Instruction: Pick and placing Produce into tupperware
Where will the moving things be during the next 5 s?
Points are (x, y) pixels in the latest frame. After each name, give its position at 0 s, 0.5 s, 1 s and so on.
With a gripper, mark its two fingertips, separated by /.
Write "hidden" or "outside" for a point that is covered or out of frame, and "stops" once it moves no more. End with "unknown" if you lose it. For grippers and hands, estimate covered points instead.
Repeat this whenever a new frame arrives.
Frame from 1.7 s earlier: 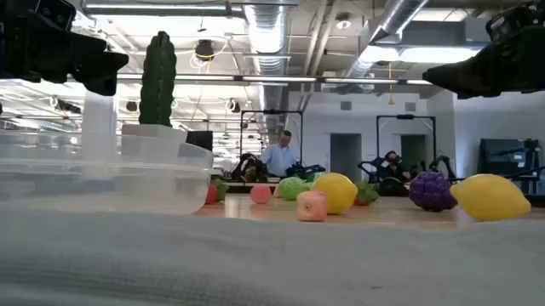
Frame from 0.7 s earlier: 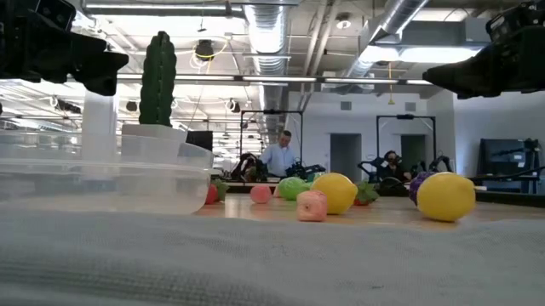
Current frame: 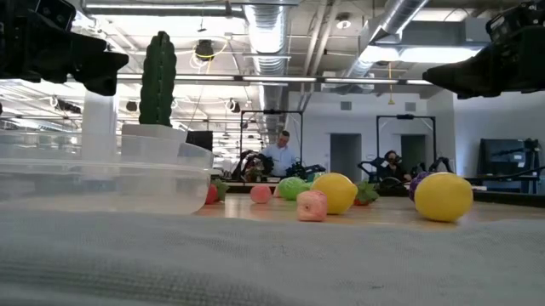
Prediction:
yellow toy lemon: (444, 197) (465, 198) (482, 198) (490, 198) (481, 198) (462, 198) (445, 198) (454, 198) (467, 198) (480, 198) (494, 197)
robot's left gripper: (126, 60)/(105, 49) (126, 60)/(105, 49) (126, 60)/(105, 48) (135, 69)/(121, 51) (141, 74)/(133, 53) (143, 75)/(138, 54) (143, 77)/(139, 55) (138, 45)/(127, 18) (145, 54)/(138, 29) (144, 28)/(132, 0) (148, 51)/(137, 24)
robot's right gripper: (428, 75)/(423, 78) (428, 75)/(423, 78) (428, 75)/(423, 78) (428, 75)/(423, 78) (427, 71)/(423, 78) (427, 58)/(423, 75) (426, 64)/(423, 80) outside/(429, 12) outside (394, 7)/(390, 20) (443, 76)/(445, 88)

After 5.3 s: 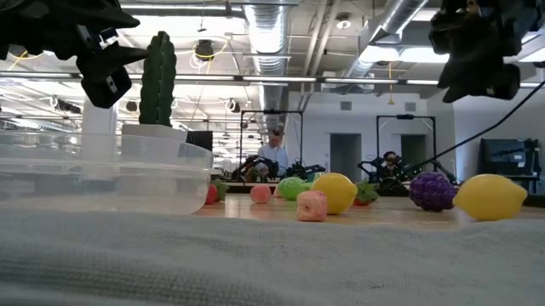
yellow toy lemon: (490, 197) (479, 198) (452, 198) (442, 197) (465, 198) (486, 197) (486, 197) (479, 198) (455, 198) (447, 197) (463, 197)
robot's left gripper: (148, 51)/(138, 25) (141, 54)/(130, 28) (138, 62)/(127, 36) (137, 66)/(126, 40) (137, 67)/(126, 41) (136, 71)/(125, 46) (135, 75)/(124, 50) (137, 84)/(128, 61) (137, 84)/(128, 61) (137, 84)/(128, 61) (134, 88)/(125, 64)
robot's right gripper: (439, 87)/(446, 104) (431, 116)/(456, 138) (418, 139)/(446, 153) (421, 146)/(448, 155) (412, 145)/(437, 155) (400, 144)/(441, 159) (414, 177)/(453, 182) (400, 175)/(439, 182) (401, 180)/(441, 187) (407, 195)/(446, 199) (412, 208)/(450, 209)

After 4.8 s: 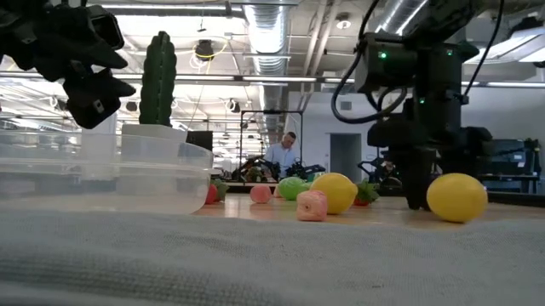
yellow toy lemon: (456, 197) (473, 198) (482, 198) (475, 198) (462, 198) (451, 197) (464, 198) (479, 198) (483, 198) (478, 198) (473, 198)

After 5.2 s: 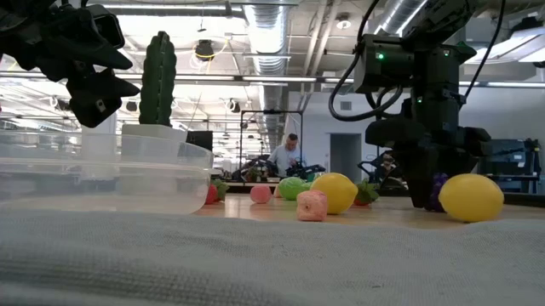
purple toy grapes: (437, 191) (426, 187) (415, 184) (412, 177) (409, 171) (392, 144) (351, 85) (323, 40) (282, 17) (208, 18) (156, 38)
robot's left gripper: (138, 90)/(130, 67) (138, 90)/(130, 67) (138, 90)/(130, 67) (138, 90)/(130, 67) (138, 90)/(130, 67) (138, 90)/(130, 67) (138, 89)/(130, 67) (139, 85)/(131, 62) (134, 78)/(124, 53) (113, 60)/(97, 29) (82, 39)/(56, 3)
robot's right gripper: (418, 207)/(444, 209) (401, 195)/(427, 199) (394, 187)/(414, 191) (393, 186)/(415, 191) (393, 184)/(414, 190) (381, 148)/(403, 160) (327, 68)/(344, 95) (309, 25)/(321, 61) outside/(286, 41) outside/(214, 43) outside/(151, 57)

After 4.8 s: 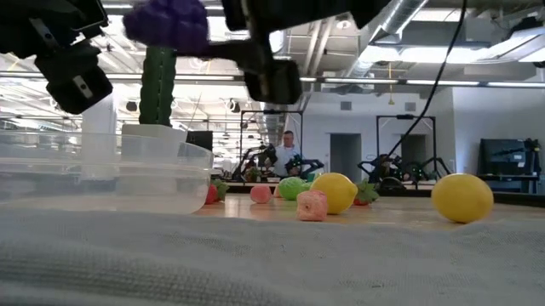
purple toy grapes: (167, 25) (141, 58) (140, 72) (140, 87) (137, 84) (92, 118) (23, 175) (19, 177) stops
robot's left gripper: (94, 50)/(73, 16) (72, 26)/outside (62, 22)/outside (65, 24)/outside (64, 25)/outside (64, 25)/outside (64, 25)/outside (125, 53)/(114, 26) (149, 77)/(148, 58) (171, 79)/(165, 70) (181, 93)/(176, 91)
robot's right gripper: outside/(167, 50) (121, 30)/(146, 88) (119, 52)/(146, 107) (122, 60)/(150, 113) (118, 50)/(144, 104) (116, 48)/(148, 111) (118, 36)/(149, 100) (218, 16)/(237, 68) (342, 80)/(350, 92) (362, 81)/(379, 94) (386, 53)/(407, 76)

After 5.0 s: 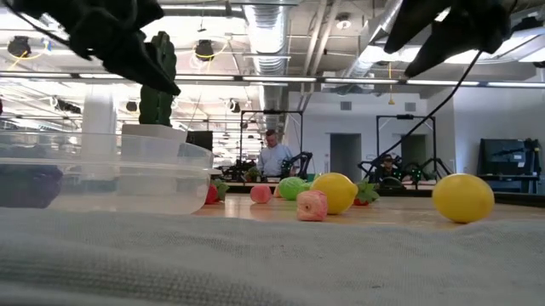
robot's left gripper: (181, 93)/(176, 91) (241, 102)/(238, 98) (293, 114)/(299, 112) (284, 144)/(295, 141) (281, 149)/(291, 147) (281, 146)/(294, 144) (276, 170)/(289, 169) (277, 177)/(290, 177) (278, 176)/(291, 176) stops
robot's right gripper: (386, 53)/(407, 76) (394, 25)/(416, 55) (414, 18)/(435, 53) (425, 10)/(445, 47) (431, 4)/(450, 44) (432, 6)/(451, 45) (435, 5)/(454, 44) (440, 2)/(457, 43) stops

